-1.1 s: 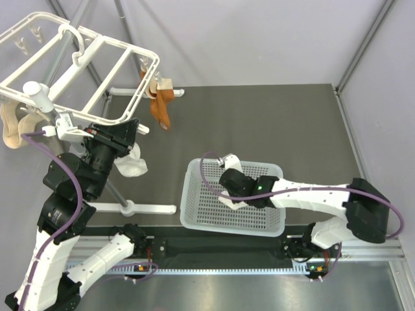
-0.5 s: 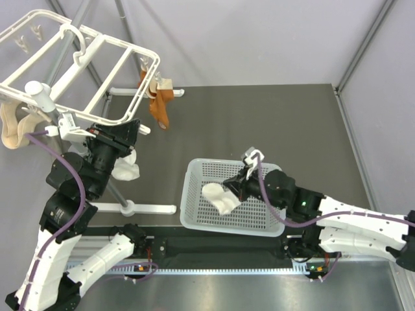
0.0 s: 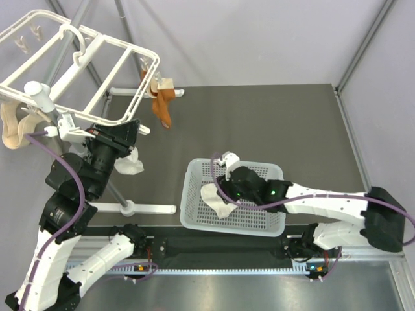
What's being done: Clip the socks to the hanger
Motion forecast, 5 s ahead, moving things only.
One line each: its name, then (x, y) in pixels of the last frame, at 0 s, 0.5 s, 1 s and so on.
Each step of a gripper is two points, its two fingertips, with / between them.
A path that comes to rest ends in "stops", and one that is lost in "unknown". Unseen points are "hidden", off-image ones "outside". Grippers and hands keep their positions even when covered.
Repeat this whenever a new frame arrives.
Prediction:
white sock: (218, 200) (217, 200) (220, 190) (212, 170) (179, 144) (163, 141) (159, 142) (159, 141) (155, 141) (151, 142) (149, 139)
robot's right gripper: (218, 192)/(225, 186) (224, 204)/(229, 201) (226, 191)/(226, 191) (223, 169)/(223, 169) (181, 141)/(181, 140) (165, 137)/(166, 137) (162, 141)/(162, 141) (163, 140)/(163, 140) (161, 137)/(162, 137) (154, 142)/(154, 141) (152, 138)/(153, 138)

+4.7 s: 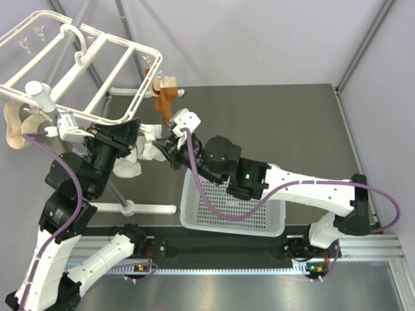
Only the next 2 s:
white sock: (150, 143) (148, 136) (144, 142) (136, 152) (145, 141)
white clip hanger: (71, 67) (82, 67) (76, 68) (73, 69) (77, 68)
robot's left gripper: (136, 121)/(138, 120) (132, 129)/(142, 123) (126, 144)/(136, 140) (152, 165)/(161, 165) (164, 180)/(171, 180)
robot's right gripper: (154, 141)/(154, 141) (149, 138)/(150, 136) (156, 151)/(177, 135) (208, 182)/(231, 169) (229, 194)/(251, 188)

